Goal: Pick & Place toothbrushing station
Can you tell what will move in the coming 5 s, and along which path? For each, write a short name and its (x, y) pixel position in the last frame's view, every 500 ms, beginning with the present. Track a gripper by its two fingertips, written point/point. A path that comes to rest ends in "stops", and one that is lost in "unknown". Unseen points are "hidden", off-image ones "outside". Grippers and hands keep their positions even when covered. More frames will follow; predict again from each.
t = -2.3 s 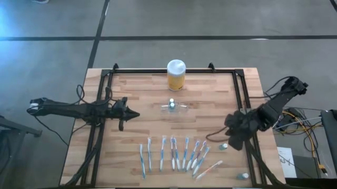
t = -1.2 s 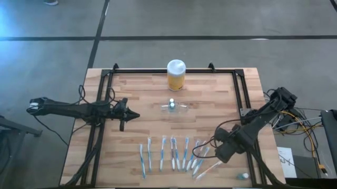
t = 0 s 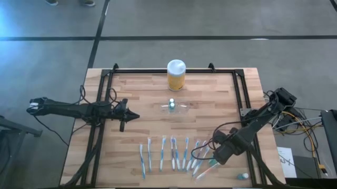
small green mouthwash bottle: (215, 160) (210, 161) stops
robot's right gripper: (222, 151)/(226, 146) (221, 150)/(224, 145) (237, 171)/(238, 164) (240, 177)/(241, 170) (247, 181)/(248, 174) (245, 178)/(246, 172) (244, 180)/(245, 173) (244, 180)/(245, 174) (246, 179)/(247, 176) (234, 167)/(234, 163) (212, 136)/(212, 133)

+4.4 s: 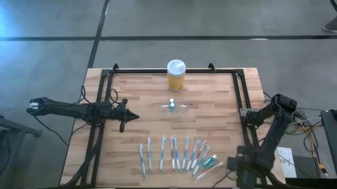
robot's right gripper: (237, 171)/(238, 168) (218, 142)/(217, 139) (196, 106)/(196, 102) (183, 100)/(182, 97) (180, 101)/(178, 99) (178, 102)/(177, 100) (177, 104)/(176, 102) (179, 106)/(177, 104) (176, 105)/(174, 101) (177, 99)/(174, 95) (182, 92)/(182, 87)

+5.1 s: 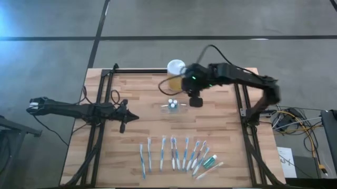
robot's left gripper: (138, 117)/(138, 118) (139, 114)/(139, 114) (141, 111)/(141, 111) (146, 109)/(146, 109) (152, 109)/(152, 109) (154, 108)/(154, 108) (158, 107)/(158, 107) (157, 106)/(157, 106) (152, 105)/(153, 105) (148, 109)/(148, 110) (147, 110)/(148, 110)
robot's right gripper: (184, 94)/(184, 89) (191, 106)/(191, 104) (196, 108)/(196, 107) (199, 99)/(200, 98) (196, 100)/(196, 99) (190, 102)/(190, 101) (187, 105)/(188, 104) (187, 106)/(188, 105) (196, 109)/(197, 108) (211, 140)/(211, 140) (212, 162)/(212, 161)

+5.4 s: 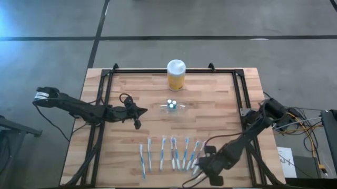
robot's right gripper: (206, 170)/(206, 170) (206, 170)/(205, 169) (217, 163)/(217, 162) (221, 151)/(222, 151) (213, 144)/(213, 143) (208, 155)/(208, 154) (210, 161)/(210, 160) (218, 161)/(218, 160) (222, 155)/(222, 153) (219, 159)/(221, 151) (217, 158)/(221, 149)

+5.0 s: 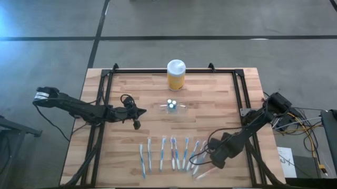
small green mouthwash bottle: hidden hidden hidden (211, 151) (211, 151) hidden hidden (205, 147) (205, 145) (201, 140) (192, 138)
blue and white toothbrush: (200, 162) (200, 161) (199, 161) (199, 160) (198, 160) (198, 161) (198, 162) (196, 166) stops
robot's left gripper: (146, 111)/(147, 111) (146, 111)/(147, 111) (147, 111)/(147, 111) (147, 111)/(147, 111) (147, 111)/(147, 111) (146, 112)/(146, 112) (146, 112)/(146, 112) (146, 112)/(146, 112) (146, 112)/(146, 112) (150, 118)/(150, 118) (157, 121)/(157, 124)
robot's right gripper: (217, 158)/(221, 149) (219, 154)/(221, 148) (213, 149)/(214, 146) (213, 148)/(213, 147) (214, 154)/(217, 149) (208, 159)/(215, 151) (209, 155)/(213, 149) (209, 150)/(210, 148) (207, 148)/(208, 146) (201, 142)/(202, 140) (191, 140)/(191, 137)

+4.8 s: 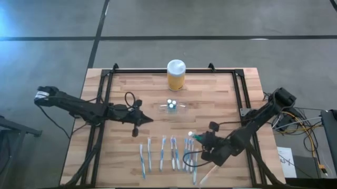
small green mouthwash bottle: (197, 137) (185, 139) (180, 143) (173, 139) (172, 139) (171, 137) (169, 131) (167, 129) (164, 133) (160, 137) (160, 137)
robot's left gripper: (153, 120)/(153, 121) (168, 125)/(166, 133) (176, 132)/(173, 142) (176, 136)/(172, 146) (175, 138)/(174, 142) (175, 136)/(174, 139) (173, 129)/(172, 132) (170, 127)/(170, 130) (166, 131)/(165, 134) (162, 137)/(162, 139) (162, 137)/(162, 139)
robot's right gripper: (196, 139)/(197, 137) (184, 139)/(184, 136) (176, 142)/(176, 139) (172, 138)/(172, 135) (171, 139)/(170, 136) (171, 138)/(171, 131) (175, 133)/(176, 123) (182, 134)/(181, 124) (174, 138)/(169, 131) (169, 138)/(163, 132) (166, 139)/(161, 134)

